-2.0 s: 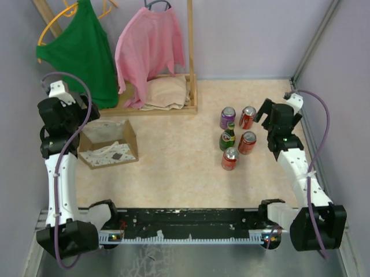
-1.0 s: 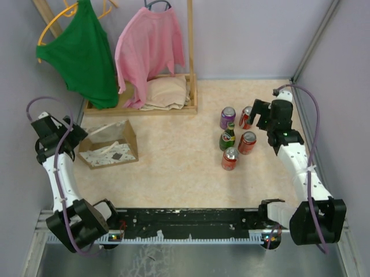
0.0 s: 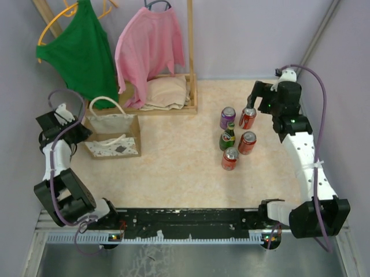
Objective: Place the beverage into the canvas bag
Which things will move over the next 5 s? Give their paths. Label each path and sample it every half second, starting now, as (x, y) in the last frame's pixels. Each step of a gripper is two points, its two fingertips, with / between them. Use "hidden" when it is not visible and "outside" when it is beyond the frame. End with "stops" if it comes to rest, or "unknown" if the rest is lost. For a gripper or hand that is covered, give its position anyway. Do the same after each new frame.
canvas bag: (113, 134) (132, 141) (153, 146) (171, 141) (180, 143) (183, 149) stops
pink shirt: (148, 50) (148, 50) (149, 49) (152, 44) (153, 43) (153, 44) (150, 46) (147, 48) stops
robot's left gripper: (91, 132)/(91, 132) (113, 127)/(113, 127) (141, 126)/(141, 126) (162, 120)/(162, 120) (173, 123)/(173, 123) (176, 124)/(179, 127) (169, 117)/(176, 121) (157, 135)/(167, 136) (160, 141)/(169, 141) (165, 137)/(174, 136) (169, 144)/(172, 144)
robot's right gripper: (249, 98)/(271, 101) (225, 103)/(244, 99) (195, 118)/(213, 108) (181, 131)/(199, 119) (182, 135)/(199, 124) (190, 138)/(198, 133) (195, 139)/(197, 138) (195, 140)/(197, 139) stops

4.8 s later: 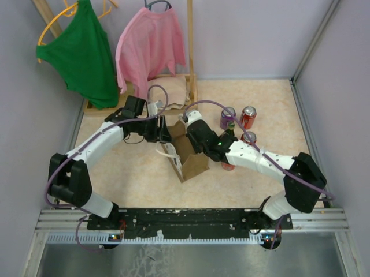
canvas bag: (184, 151) (184, 151) (187, 153) (185, 150) (184, 147) (187, 151) (189, 156) stops
robot's left gripper: (167, 142)/(174, 142) (169, 144)/(169, 144) (164, 147)/(164, 147) (158, 146)/(158, 146) (156, 138)/(156, 138) (159, 141)/(159, 141) (158, 143)/(166, 148) (163, 124)/(172, 129) (167, 103)/(177, 109) (165, 104)/(175, 110) (163, 108)/(174, 113)
robot's right gripper: (195, 142)/(197, 141) (196, 142)/(197, 142) (207, 145)/(207, 145) (216, 144)/(216, 144) (214, 144)/(215, 144) (214, 149)/(215, 149) (212, 155)/(226, 153) (204, 146)/(224, 142) (209, 109)/(231, 109) (236, 96)/(255, 99) (242, 107)/(260, 110)

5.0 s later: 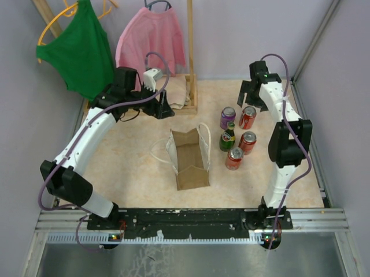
red cola can: (247, 118) (247, 118) (247, 118) (248, 114) (252, 91) (211, 78) (179, 115) (185, 142) (183, 145) (182, 147) (183, 149)
robot's left gripper: (163, 108)/(174, 113) (162, 107)/(173, 113) (162, 107)/(173, 113) (162, 107)/(173, 113) (162, 107)/(173, 113) (158, 109)/(169, 113) (138, 123)/(149, 121) stops
robot's right gripper: (243, 107)/(260, 111) (241, 113)/(258, 117) (241, 115)/(257, 118) (243, 116)/(256, 118) (246, 88)/(261, 91) (210, 75)/(224, 78) (175, 114)/(191, 111) (180, 140)/(195, 136) (176, 143)/(191, 138) (176, 147)/(190, 142) (177, 150)/(190, 145)

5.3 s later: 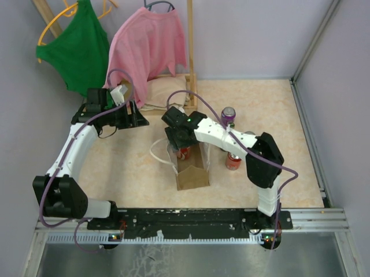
purple soda can: (227, 118) (227, 118) (227, 118) (227, 118) (227, 118) (227, 118) (227, 118) (227, 118) (227, 113) (223, 95) (187, 99)
robot's right gripper: (178, 149)/(191, 144) (178, 149)/(191, 144) (177, 149)/(190, 143) (175, 148)/(191, 142) (174, 139)/(191, 134) (191, 72)/(211, 73) (219, 104)/(236, 104) (221, 117)/(238, 117) (223, 118)/(236, 118) (218, 98)/(232, 99) (187, 96)/(202, 92)

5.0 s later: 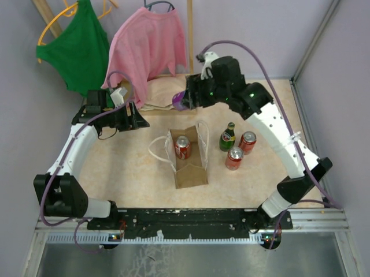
purple soda can: (184, 100) (189, 136) (195, 143) (197, 147) (197, 151) (197, 154) stops
robot's right gripper: (183, 101)/(198, 97) (189, 138)/(203, 133) (190, 146)/(204, 139) (191, 149)/(205, 142) (191, 155)/(203, 148) (190, 159)/(203, 153) (189, 159)/(202, 152) (187, 155)/(202, 147) (182, 128)/(200, 120) (235, 112)/(254, 113) (245, 135)/(264, 139)

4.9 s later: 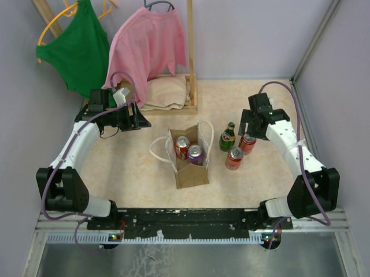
red cola can: (247, 143) (246, 143) (246, 143) (246, 143) (246, 143) (247, 142) (252, 122) (239, 99) (204, 102) (195, 122) (186, 143)
robot's right gripper: (245, 134)/(263, 138) (241, 131)/(259, 136) (244, 135)/(263, 140) (243, 131)/(262, 136) (240, 139)/(258, 144) (242, 139)/(255, 142) (249, 115)/(263, 118) (243, 90)/(257, 94) (199, 99)/(213, 97) (175, 131)/(189, 125) (177, 142)/(190, 136)

